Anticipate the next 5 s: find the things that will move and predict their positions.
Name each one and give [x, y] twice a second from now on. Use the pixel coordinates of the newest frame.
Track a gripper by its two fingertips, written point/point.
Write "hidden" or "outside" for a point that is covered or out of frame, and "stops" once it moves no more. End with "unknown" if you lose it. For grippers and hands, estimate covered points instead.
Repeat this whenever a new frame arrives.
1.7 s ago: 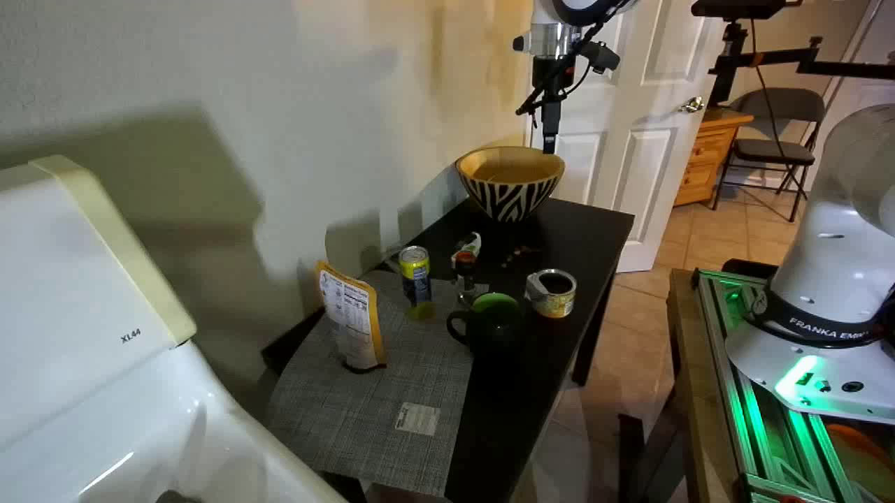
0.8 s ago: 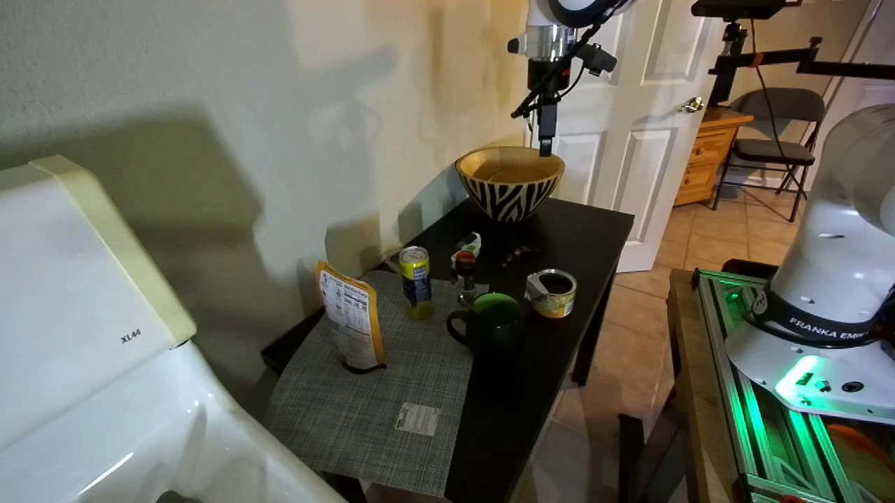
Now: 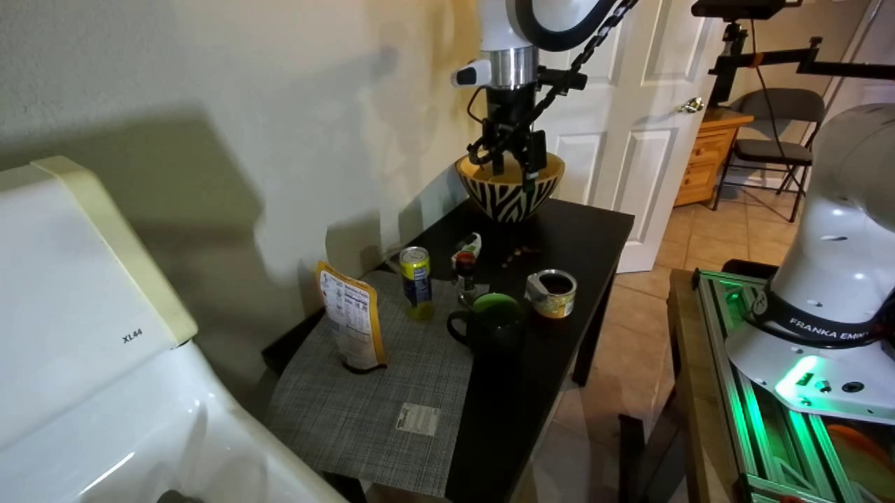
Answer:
gripper: [500, 174]/[528, 189] [475, 173]/[508, 190] [406, 227]/[453, 247] [394, 244]/[450, 252] [403, 239]/[461, 241] [403, 239]/[461, 242] [425, 246]/[481, 241] [461, 260]/[512, 241] [461, 281]/[508, 262] [463, 289]/[504, 271] [455, 290]/[492, 273]

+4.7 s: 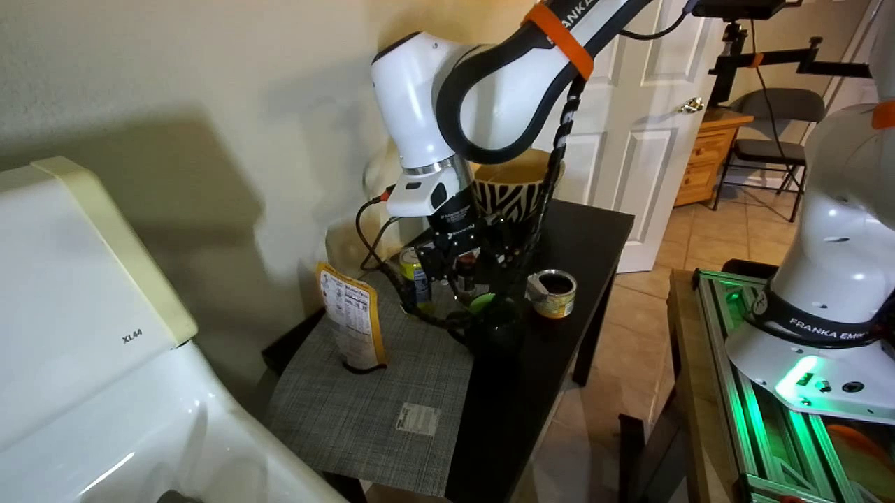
metal spoon: [482, 316] [484, 316] [485, 317] [485, 317] [485, 317] [485, 317] [485, 317] [485, 317] [485, 312] [484, 284] [493, 246]
gripper: [458, 290]/[497, 272] [449, 292]/[489, 273] [457, 286]/[498, 266] [459, 277]/[495, 262] [463, 285]/[496, 272] [459, 294]/[491, 282] [458, 305]/[485, 293] [468, 303]/[472, 302] [473, 297]/[477, 295] [462, 258]/[466, 257] [464, 210]/[469, 209]

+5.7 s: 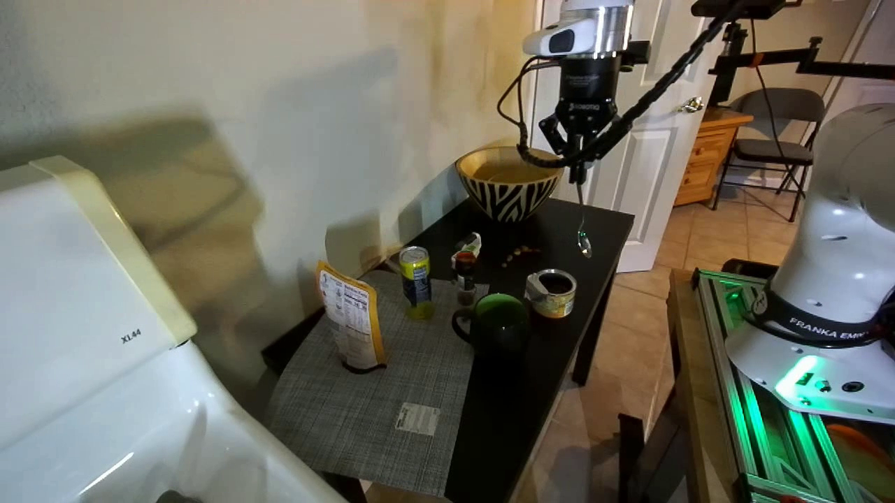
metal spoon: [582, 225] [590, 221] [592, 217] [587, 211] [584, 206] [584, 217] [575, 237] [563, 240] [554, 243] [545, 246] [537, 250]
short open can of nuts: [552, 293] [552, 293] [552, 293] [552, 293] [552, 293] [552, 293] [552, 293] [552, 293] [547, 289] [540, 284] [534, 280]
gripper: [575, 181]/[580, 182] [586, 182]/[591, 183] [588, 180]/[592, 181] [587, 179]/[591, 180] [583, 164]/[586, 165] [587, 181]/[589, 182] [578, 196]/[579, 197] [566, 199]/[567, 200] [557, 214]/[557, 216] [541, 214]/[541, 216] [540, 218]/[540, 220]

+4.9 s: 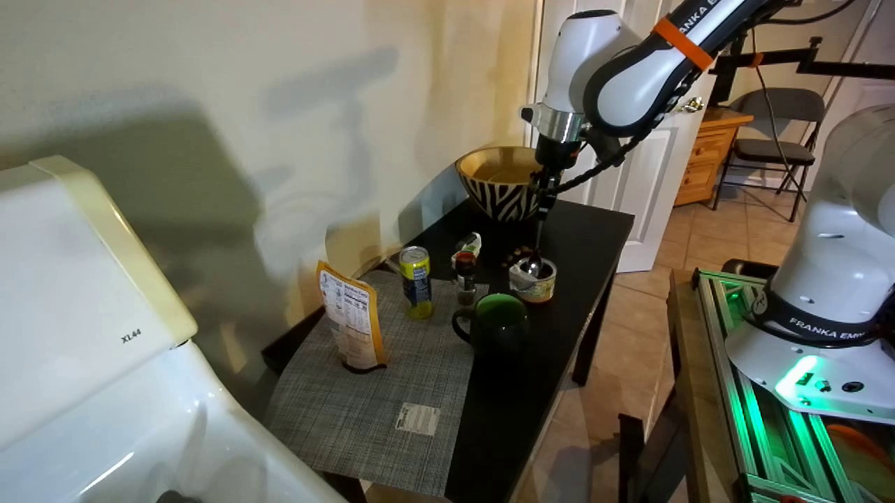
metal spoon: [537, 249] [536, 259] [539, 262] [540, 263] [538, 262] [536, 262] [534, 262] [533, 263] [532, 262] [529, 262] [525, 264]
short open can of nuts: [534, 279] [533, 281] [534, 283] [534, 284] [532, 285] [529, 286] [527, 287] [526, 288] [524, 287] stops
gripper: [540, 217]/[540, 219] [538, 225]/[538, 226] [543, 231]/[543, 232] [543, 231]/[543, 233] [543, 232]/[542, 234] [541, 235]/[541, 236] [540, 239]/[540, 239] [540, 239]/[539, 239] [539, 239]/[538, 239] [535, 241]/[535, 241] [532, 244]/[531, 244]

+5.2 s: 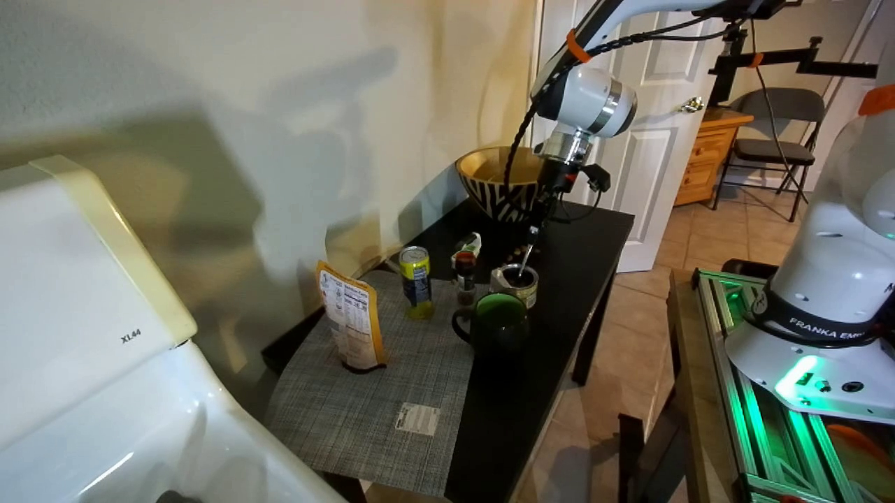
gripper: [532, 245]/[531, 245] [531, 248]/[531, 248] [533, 251]/[533, 251] [537, 248]/[536, 247] [537, 243]/[536, 242] [537, 242]/[537, 241] [543, 243]/[542, 242] [547, 245]/[547, 244] [546, 243]/[546, 242] [547, 236]/[547, 235] [550, 230]/[550, 229]

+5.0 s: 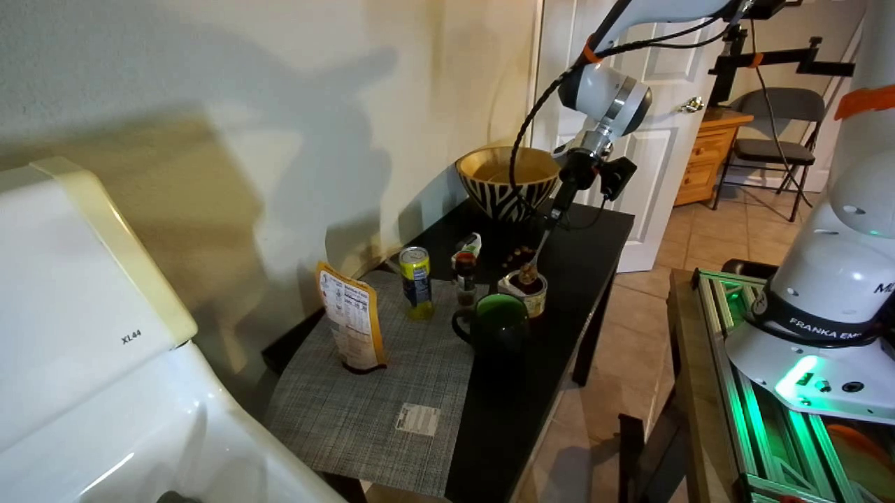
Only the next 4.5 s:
metal spoon: [534, 258] [527, 242] [520, 226] [507, 210] [493, 198] [488, 193] [488, 193] [479, 194] [464, 195] [443, 199]
gripper: [550, 230]/[550, 229] [547, 220]/[547, 218] [539, 206]/[540, 204] [529, 192]/[529, 190] [516, 180]/[517, 178] [515, 179]/[515, 177] [515, 179]/[515, 177] [509, 182]/[509, 180] [497, 184]/[496, 182] [473, 187]/[472, 185]

